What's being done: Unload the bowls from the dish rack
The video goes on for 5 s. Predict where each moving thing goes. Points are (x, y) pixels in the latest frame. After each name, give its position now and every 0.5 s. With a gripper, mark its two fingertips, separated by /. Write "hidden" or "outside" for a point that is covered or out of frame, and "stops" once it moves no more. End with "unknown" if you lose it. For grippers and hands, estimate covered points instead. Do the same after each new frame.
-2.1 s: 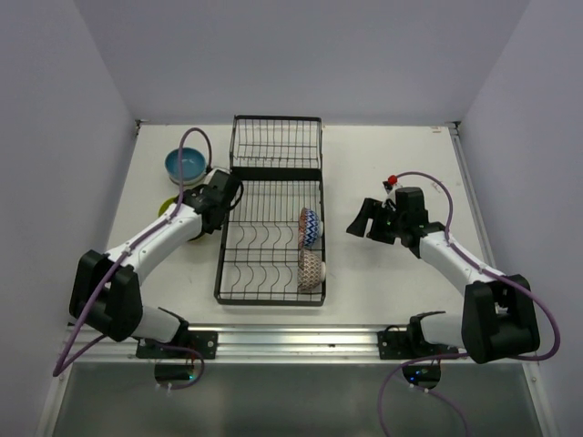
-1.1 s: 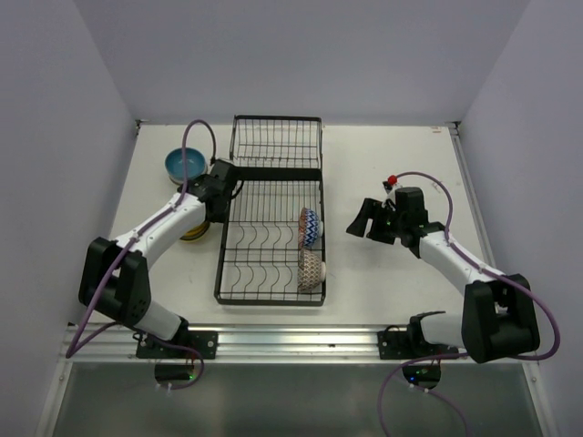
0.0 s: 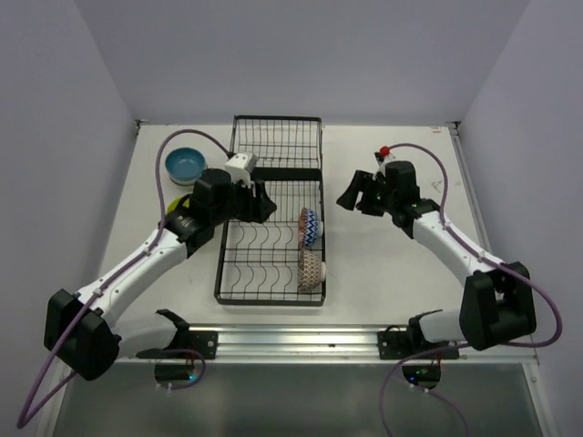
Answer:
blue zigzag bowl with orange interior: (310, 228) (310, 228) (310, 228) (309, 228) (308, 228) (311, 228) (317, 228) (325, 228) (330, 228) (329, 231) (322, 229)
brown patterned bowl: (311, 270) (311, 270) (311, 270) (310, 270) (309, 270) (313, 270) (319, 270) (327, 270) (332, 271) (333, 272) (329, 276)
black wire dish rack: (273, 213) (273, 213) (273, 213) (272, 213) (272, 213) (275, 213) (280, 214) (287, 215) stops
robot's left gripper: (260, 202)/(276, 206) (280, 216)/(295, 222) (286, 222)/(300, 227) (290, 220)/(305, 225) (290, 219)/(305, 224) (291, 219)/(305, 224) (299, 223)/(313, 228) (312, 228)/(326, 232) (332, 230)/(333, 230) (329, 233)/(329, 233) (320, 226)/(320, 226)
robot's right gripper: (338, 201)/(356, 204) (323, 203)/(337, 204) (323, 202)/(333, 203) (321, 203)/(332, 204) (323, 197)/(334, 197) (317, 209)/(327, 209) (322, 208)/(325, 207) (333, 209)/(336, 209) (336, 210)/(340, 210) stops

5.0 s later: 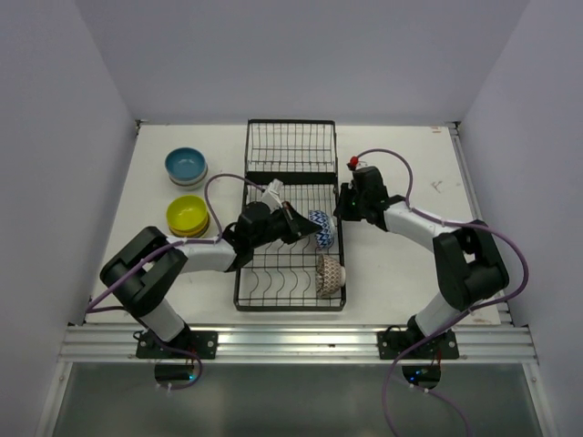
blue zigzag bowl with orange interior: (322, 229) (322, 229) (315, 211) (309, 196) hidden hidden hidden hidden (185, 211) hidden (185, 211)
robot's left gripper: (320, 226)/(320, 226) (320, 221)/(320, 221) (313, 193)/(313, 193) (298, 182)/(299, 182) (237, 168)/(237, 168) (206, 200)/(206, 200) (202, 205)/(202, 205) (196, 213)/(205, 214) (189, 194)/(212, 196) (260, 193)/(280, 199) (317, 248)/(335, 260)

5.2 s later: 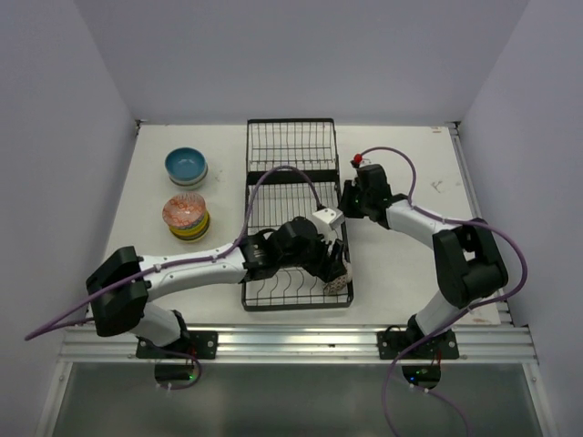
brown patterned bowl: (336, 274) (338, 272) (337, 270) (329, 268) (321, 264) (311, 262) (307, 250) (315, 232) hidden (186, 133) (186, 145)
robot's left gripper: (329, 258)/(345, 270) (338, 273)/(344, 277) (339, 283)/(340, 284) (327, 287)/(327, 288) (321, 277)/(322, 277) (313, 270)/(313, 270) (309, 257)/(310, 257) (317, 211)/(317, 211) (207, 151)/(208, 151) (209, 142)/(209, 142) (192, 152)/(193, 153)

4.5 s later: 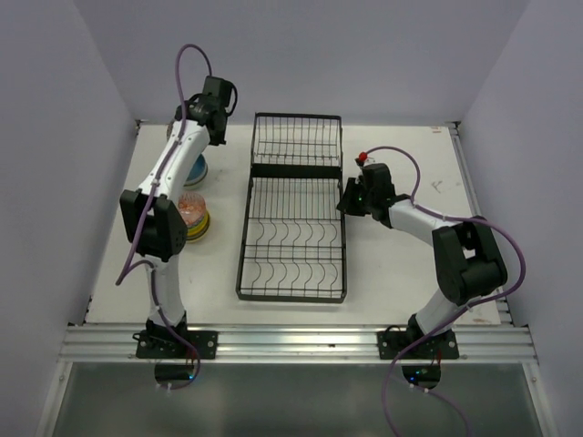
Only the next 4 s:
brown patterned bowl: (186, 133) (186, 146) (186, 158) (186, 162) (186, 162) hidden (186, 162) stops
robot's left gripper: (207, 142)/(208, 142) (193, 153)/(194, 153) (197, 164)/(198, 164) (188, 161)/(203, 164) (172, 137)/(199, 142) (192, 160)/(228, 167) (178, 171)/(216, 173) (172, 177)/(209, 174) (170, 179)/(207, 175)
robot's right gripper: (339, 207)/(342, 208) (339, 208)/(342, 208) (338, 206)/(342, 207) (338, 206)/(341, 206) (338, 206)/(341, 206) (335, 216)/(361, 218) (344, 184)/(374, 186) (362, 185)/(393, 188) (346, 192)/(374, 194)

